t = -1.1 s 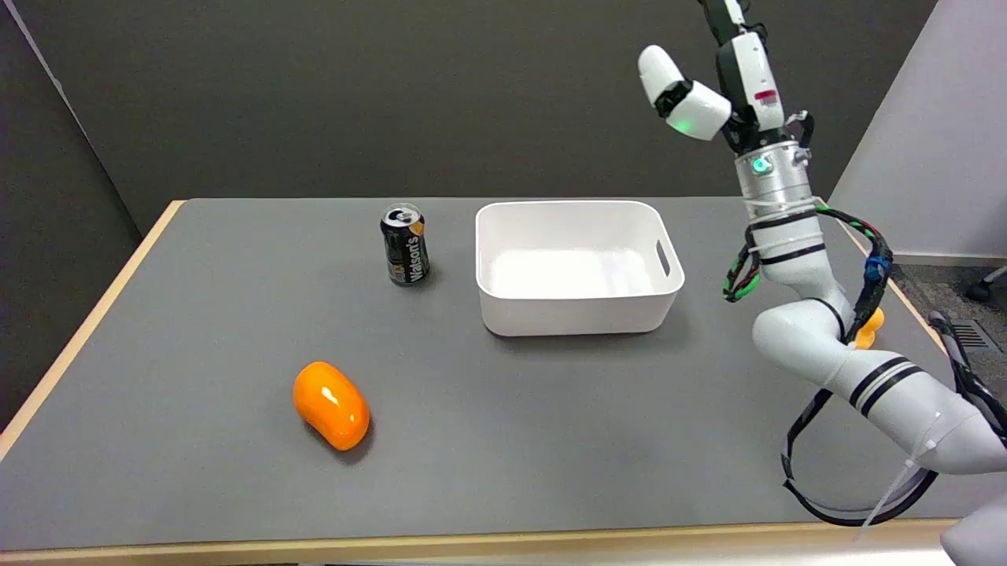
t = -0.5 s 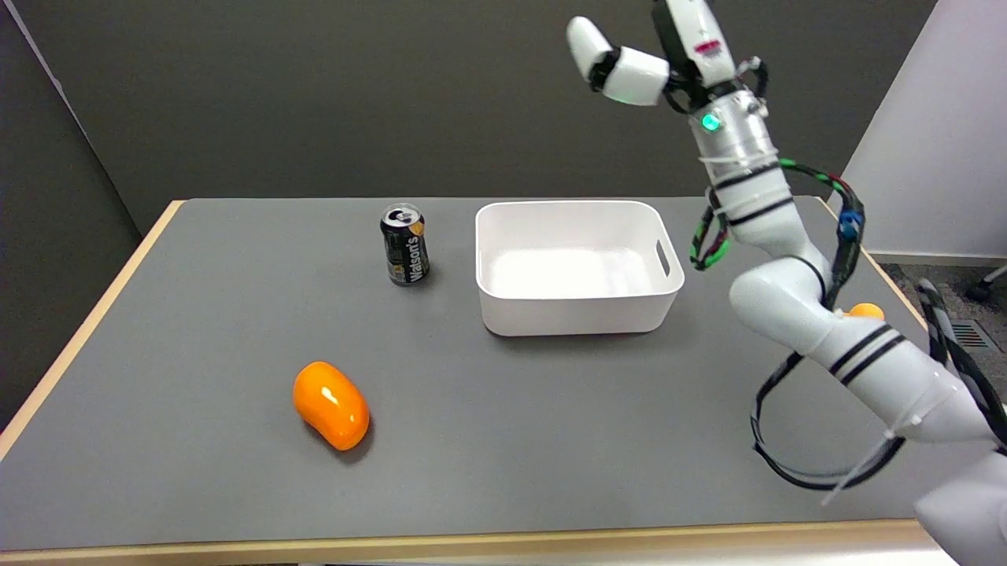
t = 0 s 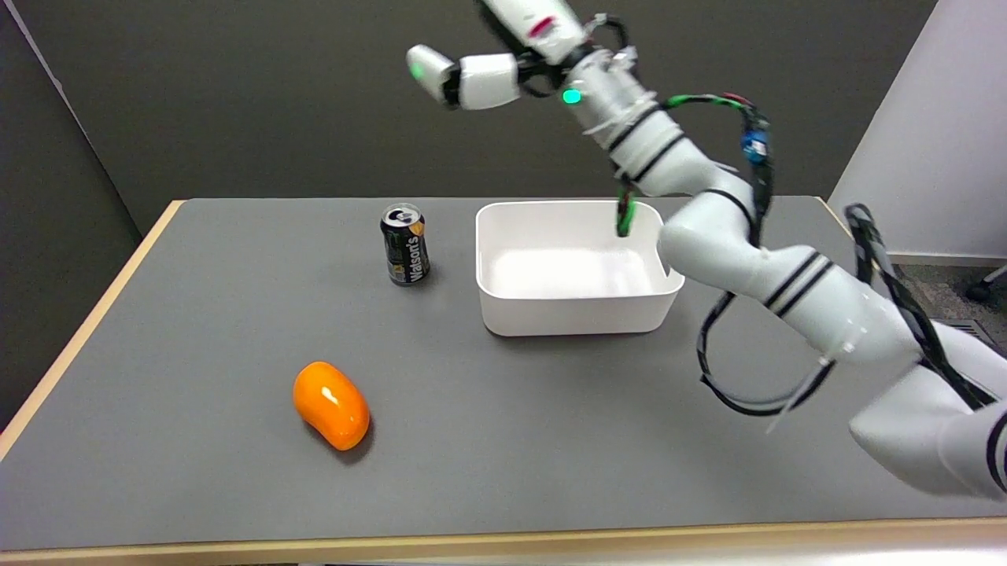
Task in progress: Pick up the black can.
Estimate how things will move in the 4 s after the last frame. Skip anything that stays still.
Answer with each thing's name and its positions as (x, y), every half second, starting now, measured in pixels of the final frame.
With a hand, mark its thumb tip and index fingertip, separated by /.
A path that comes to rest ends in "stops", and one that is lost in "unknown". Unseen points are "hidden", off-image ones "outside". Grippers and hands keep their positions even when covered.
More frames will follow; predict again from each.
white five-fingered robot hand: (414, 53)/(428, 0) (357, 143)/(346, 71) (385, 209)/(379, 148) (384, 241)/(379, 186) (373, 247)/(368, 192) (382, 255)/(368, 198) (390, 264)/(368, 203) (397, 265)/(373, 212) (402, 265)/(377, 217)

